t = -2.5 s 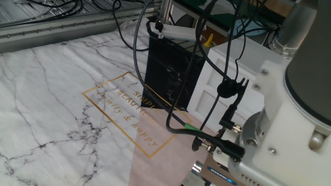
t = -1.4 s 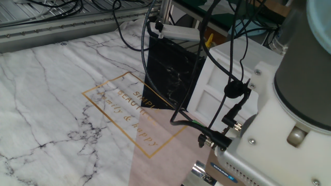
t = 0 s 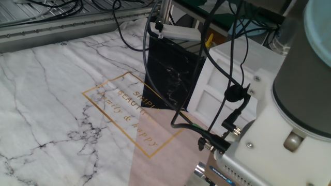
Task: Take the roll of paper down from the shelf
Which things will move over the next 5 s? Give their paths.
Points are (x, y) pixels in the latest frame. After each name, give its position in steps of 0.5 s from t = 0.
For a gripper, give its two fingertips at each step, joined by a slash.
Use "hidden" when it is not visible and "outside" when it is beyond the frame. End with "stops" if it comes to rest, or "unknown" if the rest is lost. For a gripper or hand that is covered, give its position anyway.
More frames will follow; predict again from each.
white paper roll: hidden hidden hidden hidden hidden hidden hidden (216, 185) (213, 185) (210, 185) (208, 185)

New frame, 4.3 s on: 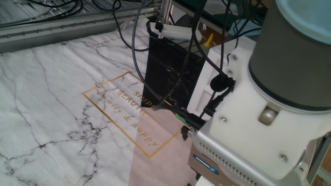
white paper roll: (211, 185) (209, 185) (206, 185) (202, 185) (199, 184) (195, 183) (187, 179) (179, 175) (170, 169) (155, 166) (136, 172)
Schunk parallel gripper: (198, 183)/(241, 185) (192, 180)/(237, 185) (186, 177)/(233, 185) (183, 174)/(231, 185) (178, 171)/(227, 185) (173, 168)/(223, 185) (164, 163)/(216, 185) (156, 159)/(208, 185) (146, 152)/(199, 185) (129, 148)/(186, 184) (109, 154)/(168, 185)

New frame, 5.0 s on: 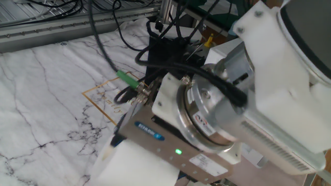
white paper roll: (136, 172) (114, 185) hidden hidden hidden hidden hidden hidden (84, 182) (113, 179) (128, 185)
Schunk parallel gripper: (109, 154)/(168, 185) (92, 185)/(150, 185) outside outside outside outside outside outside outside (88, 182)/(151, 185) (102, 185)/(164, 185)

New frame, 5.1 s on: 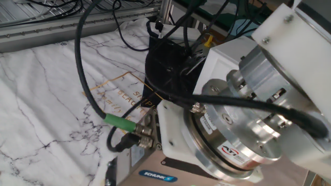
white paper roll: (129, 185) hidden hidden (147, 185) (129, 182) (112, 165) (117, 167) (111, 161) (105, 156) (116, 160) (131, 159)
Schunk parallel gripper: (103, 185)/(165, 185) outside outside (126, 185)/(191, 185) (102, 170)/(167, 185) (84, 143)/(142, 184) (91, 145)/(147, 184) (88, 138)/(140, 179) (85, 131)/(133, 174) (97, 134)/(145, 179) (113, 134)/(160, 179)

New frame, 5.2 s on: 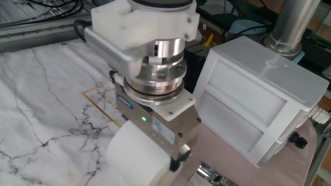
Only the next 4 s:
white paper roll: (140, 156) (152, 149) (154, 139) (154, 134) (154, 137) (156, 136) (158, 131) stops
Schunk parallel gripper: (122, 132)/(167, 175) (134, 126)/(177, 165) (135, 118)/(178, 154) (132, 112)/(180, 147) (131, 114)/(183, 150) (132, 111)/(185, 147) (134, 106)/(186, 140) (134, 106)/(187, 141) (134, 110)/(188, 145)

